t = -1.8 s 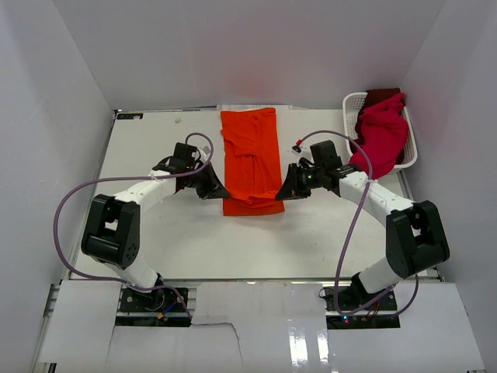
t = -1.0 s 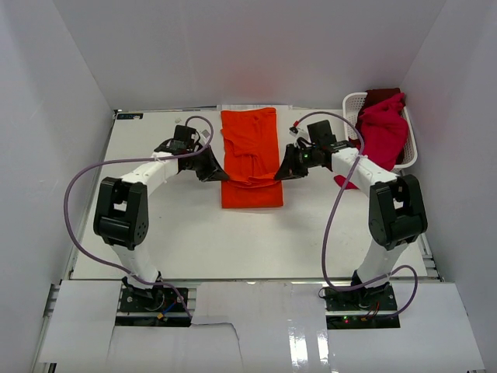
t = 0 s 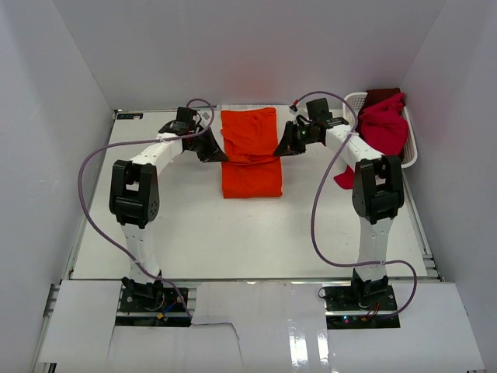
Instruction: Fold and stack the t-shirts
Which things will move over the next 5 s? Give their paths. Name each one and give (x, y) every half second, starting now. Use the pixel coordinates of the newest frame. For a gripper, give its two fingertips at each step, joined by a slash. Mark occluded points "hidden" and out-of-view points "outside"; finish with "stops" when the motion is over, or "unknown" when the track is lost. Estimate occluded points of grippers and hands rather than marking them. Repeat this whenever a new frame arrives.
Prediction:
robot's left gripper: (227, 159)/(227, 159) (228, 153)/(228, 153) (228, 160)/(228, 160) (227, 158)/(228, 157) (224, 146)/(231, 142) (219, 138)/(223, 136) (238, 175)/(238, 175) (251, 177)/(251, 177) (252, 182)/(252, 182) stops
robot's right gripper: (274, 155)/(274, 155) (272, 149)/(272, 149) (273, 155)/(273, 155) (273, 151)/(273, 151) (270, 144)/(276, 146) (266, 146)/(271, 149) (249, 160)/(249, 160) (245, 157)/(245, 157) (241, 163)/(241, 163) (240, 164)/(240, 164) (241, 157)/(242, 157)

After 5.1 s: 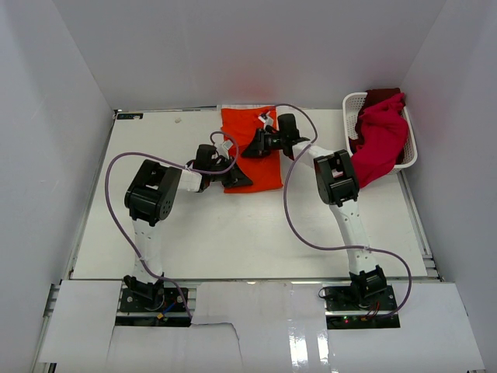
orange t-shirt: (251, 150) (252, 150) (253, 158) (252, 171) (251, 184) (250, 194) stops
robot's left gripper: (252, 183)/(252, 183) (253, 184)/(253, 184) (252, 196)/(252, 196) (246, 221)/(246, 221) (245, 234)/(245, 234) (248, 235)/(248, 235) (248, 235)/(248, 235) (248, 235)/(248, 235) (248, 235)/(248, 235) (223, 219)/(236, 212) (210, 247)/(225, 236)
robot's right gripper: (242, 154)/(243, 154) (255, 131)/(255, 131) (265, 118)/(265, 118) (282, 182)/(283, 182) (286, 226)/(299, 229) (280, 233)/(291, 239) (272, 235)/(282, 241) (275, 235)/(279, 238) (278, 237)/(278, 237) stops

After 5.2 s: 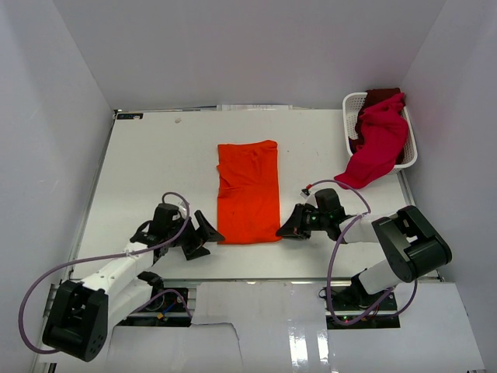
robot's left gripper: (210, 251)/(224, 239) (215, 252)/(226, 238) (217, 249)/(226, 234) (217, 244)/(226, 229) (218, 243)/(225, 232) (224, 243)/(228, 237) (225, 243)/(228, 239) (226, 243)/(226, 243) (226, 241)/(226, 241) (226, 231)/(226, 231) (230, 214)/(230, 214)
robot's right gripper: (277, 233)/(277, 233) (274, 230)/(274, 230) (271, 222)/(271, 222) (269, 224)/(269, 224) (269, 223)/(269, 223) (269, 224)/(269, 224) (270, 225)/(270, 225) (274, 231)/(274, 231) (280, 233)/(280, 233) (279, 223)/(279, 223) (275, 210)/(275, 210)

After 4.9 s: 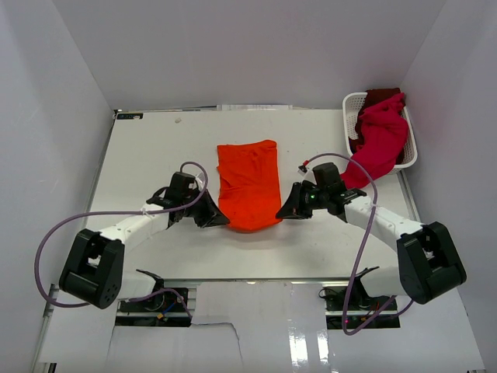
orange t-shirt: (248, 186) (249, 186) (253, 199) (254, 204) (254, 197) (253, 190) (253, 186) (253, 181) (253, 176) (254, 173) (253, 171)
robot's left gripper: (228, 221)/(228, 221) (229, 223)/(229, 223) (228, 241)/(228, 241) (228, 239)/(228, 239) (230, 226)/(230, 226) (227, 201)/(227, 201) (228, 187)/(228, 187) (228, 178)/(228, 178) (229, 173)/(229, 173) (228, 164)/(228, 164) (227, 158)/(227, 158)
robot's right gripper: (277, 215)/(277, 215) (278, 219)/(278, 219) (282, 236)/(282, 236) (284, 240)/(284, 240) (280, 223)/(280, 223) (280, 201)/(280, 201) (279, 189)/(279, 189) (280, 181)/(280, 181) (279, 171)/(279, 171) (278, 160)/(278, 160) (278, 154)/(278, 154)

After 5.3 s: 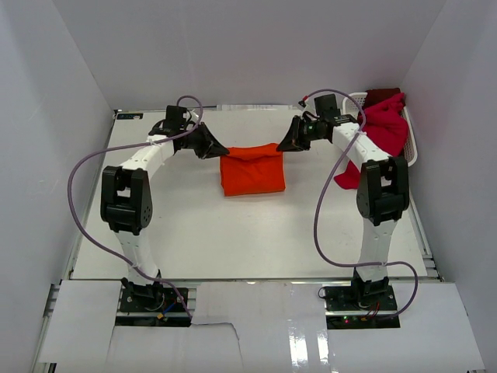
orange t-shirt: (252, 169) (252, 167) (252, 165) (252, 163) (252, 161) (252, 160) (252, 159) (252, 159) (252, 159) (252, 159) (253, 165)
robot's left gripper: (228, 152)/(228, 152) (229, 147)/(229, 147) (230, 143)/(230, 143) (232, 145)/(232, 145) (231, 141)/(234, 138) (226, 138)/(233, 132) (222, 115)/(229, 113) (246, 159)/(246, 159) (255, 167)/(255, 167) stops
robot's right gripper: (278, 150)/(278, 150) (277, 144)/(277, 144) (278, 142)/(278, 142) (278, 144)/(278, 144) (275, 146)/(279, 148) (278, 141)/(285, 144) (277, 133)/(283, 134) (256, 141)/(256, 141) (246, 150)/(246, 150) (243, 154)/(243, 154) (243, 148)/(243, 148)

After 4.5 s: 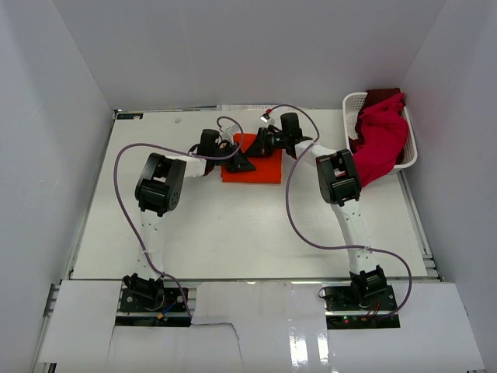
orange t-shirt: (252, 159) (253, 165) (254, 172) (255, 179) (255, 179) (255, 179) (255, 179) (255, 179) (255, 179) (255, 179) (250, 174)
robot's left gripper: (255, 169)/(255, 169) (255, 171)/(255, 171) (257, 184)/(257, 184) (252, 173)/(258, 171) (209, 169)/(223, 164) (211, 184)/(226, 178) (214, 180)/(228, 175) (222, 178)/(234, 174) (227, 179)/(234, 177) (233, 180)/(233, 180) (230, 177)/(230, 177)
robot's right gripper: (243, 155)/(243, 155) (243, 147)/(243, 147) (254, 136)/(254, 136) (268, 82)/(279, 75) (273, 139)/(289, 132) (279, 150)/(295, 142) (278, 160)/(295, 153) (279, 164)/(294, 157) stops

